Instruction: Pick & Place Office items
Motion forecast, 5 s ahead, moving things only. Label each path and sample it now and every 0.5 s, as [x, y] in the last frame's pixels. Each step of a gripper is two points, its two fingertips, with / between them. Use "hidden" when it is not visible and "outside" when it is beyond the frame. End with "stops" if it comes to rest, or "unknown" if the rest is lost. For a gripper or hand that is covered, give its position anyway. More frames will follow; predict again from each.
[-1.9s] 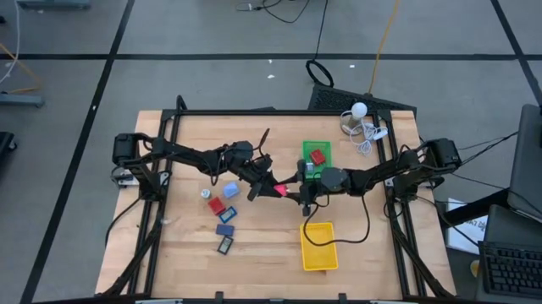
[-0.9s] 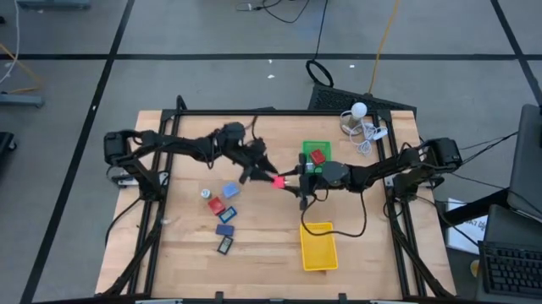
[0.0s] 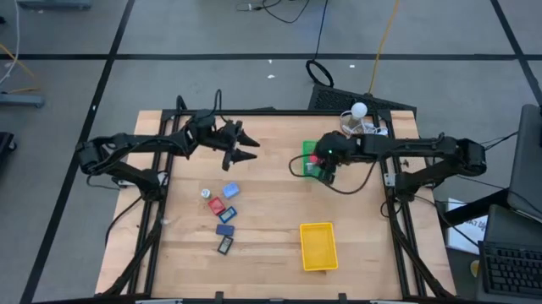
pink stamp: [314, 159] hidden hidden [317, 170] stops
robot's left gripper: [259, 146]/[257, 157] [259, 145]/[257, 155] [259, 146]/[257, 156] [259, 147]/[257, 157] [259, 147]/[257, 157] [259, 147]/[257, 157] [259, 148]/[257, 157] [243, 142]/[238, 149] [213, 170]/[213, 179] [202, 183]/[205, 193] [200, 188]/[207, 196]
robot's right gripper: [318, 163]/[320, 156] [323, 172]/[325, 165] [321, 173]/[323, 164] [321, 172]/[323, 164] [318, 161]/[322, 153] [304, 153]/[307, 144] [302, 155]/[304, 147] [302, 155]/[304, 147] [302, 161]/[304, 152] stops

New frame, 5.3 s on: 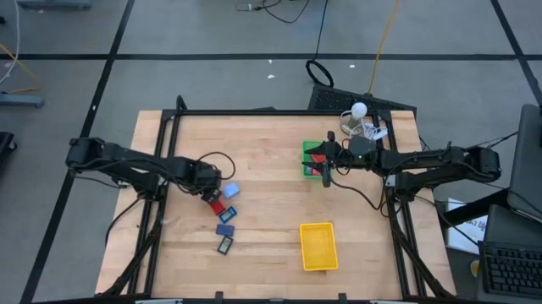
small round white and green stamp: hidden hidden hidden hidden hidden hidden [253, 166] [266, 164] [275, 162] [277, 159] [279, 157]
robot's left gripper: [198, 189]/[207, 195] [196, 191]/[207, 196] [196, 190]/[207, 194] [196, 189]/[207, 192] [202, 185]/[208, 187] [232, 174]/[237, 177] [253, 159]/[256, 164] [267, 160]/[269, 164] [275, 157]/[278, 161] [277, 152]/[281, 156] [277, 151]/[281, 155]
robot's right gripper: [302, 161]/[304, 152] [302, 160]/[304, 151] [302, 161]/[304, 151] [302, 160]/[304, 151] [302, 160]/[304, 151] [302, 160]/[304, 151] [302, 160]/[304, 151] [301, 158]/[303, 149] [290, 170]/[291, 160] [283, 166]/[288, 151] [276, 162]/[280, 150]

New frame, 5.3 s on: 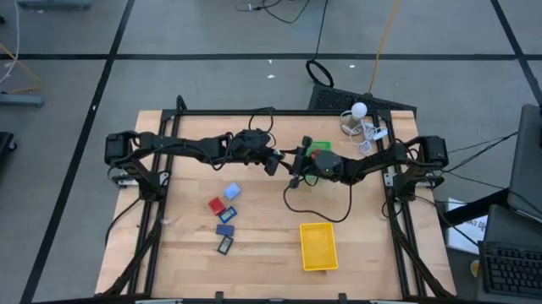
small round white and green stamp: [280, 155] [289, 151] [297, 146] [302, 149] [307, 154] [309, 158] stops
robot's left gripper: [278, 151]/[282, 155] [279, 149]/[284, 156] [265, 136]/[269, 149] [259, 145]/[261, 158] [259, 146]/[261, 158] [259, 146]/[261, 159] [259, 147]/[261, 158] [248, 177]/[251, 188] [230, 182]/[237, 193] [229, 190]/[235, 200] [228, 189]/[233, 199]
robot's right gripper: [277, 159]/[279, 152] [278, 160]/[280, 154] [292, 149]/[295, 144] [311, 149]/[314, 145] [308, 155]/[311, 151] [304, 158]/[311, 149] [300, 168]/[301, 157] [307, 165]/[307, 152] stops

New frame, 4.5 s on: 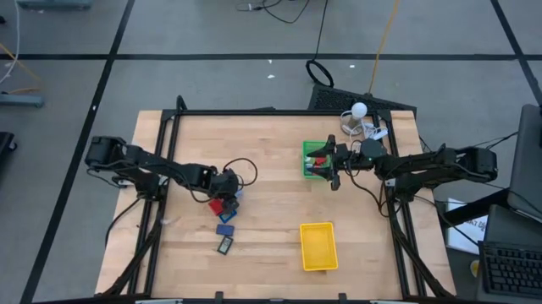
light blue stamp: [235, 193] [235, 193] [236, 188] [242, 177] [245, 164] [248, 160] [250, 158] [252, 158] [257, 158] [270, 157] [286, 157]
robot's left gripper: [229, 190]/[235, 200] [228, 189]/[233, 199] [230, 185]/[234, 194] [236, 175]/[239, 185] [239, 153]/[241, 164] [245, 154]/[246, 165] [250, 152]/[251, 163] [250, 151]/[251, 162] [251, 157]/[255, 173] [230, 147]/[235, 165] [214, 146]/[219, 163]
robot's right gripper: [307, 167]/[306, 155] [306, 167]/[306, 155] [306, 167]/[306, 156] [303, 166]/[304, 154] [282, 170]/[284, 159] [258, 164]/[260, 156] [252, 162]/[254, 154] [253, 162]/[254, 157] [255, 163]/[255, 159] [264, 163]/[264, 157] [288, 158]/[289, 152]

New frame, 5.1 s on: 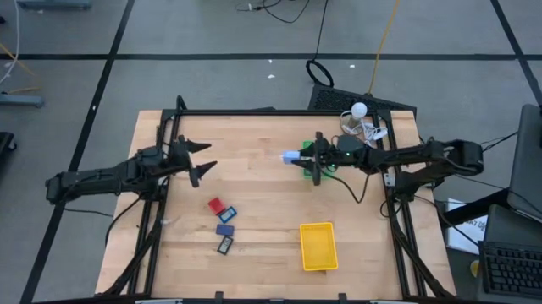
light blue stamp: [290, 157] [296, 158] [306, 154] [312, 151] [318, 149] [320, 149] [319, 149] [319, 149] [318, 147] [314, 149] [313, 150]
robot's right gripper: [292, 159]/[292, 154] [297, 161]/[298, 155] [307, 156]/[308, 150] [313, 154]/[315, 148] [317, 152]/[321, 147] [319, 151]/[322, 147] [317, 152]/[320, 147] [318, 150]/[321, 145] [317, 149]/[319, 144] [314, 152]/[316, 147] [313, 154]/[316, 148]

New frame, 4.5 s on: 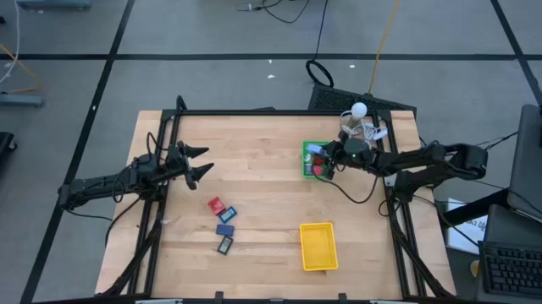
red ink pad: [217, 205] [217, 205] [217, 205] [217, 205] [217, 205] [217, 205] [217, 205] [217, 205] [221, 202] [224, 192] hidden
robot's left gripper: [209, 149]/[214, 164] [209, 149]/[214, 164] [209, 149]/[214, 164] [209, 149]/[214, 164] [209, 149]/[214, 164] [208, 147]/[212, 160] [218, 167]/[217, 178] [217, 199]/[219, 212] [211, 207]/[219, 218] [216, 178]/[225, 191] [203, 171]/[218, 177]
robot's right gripper: [314, 152]/[316, 147] [313, 154]/[316, 148] [311, 154]/[316, 145] [304, 156]/[306, 146] [308, 171]/[304, 162] stops

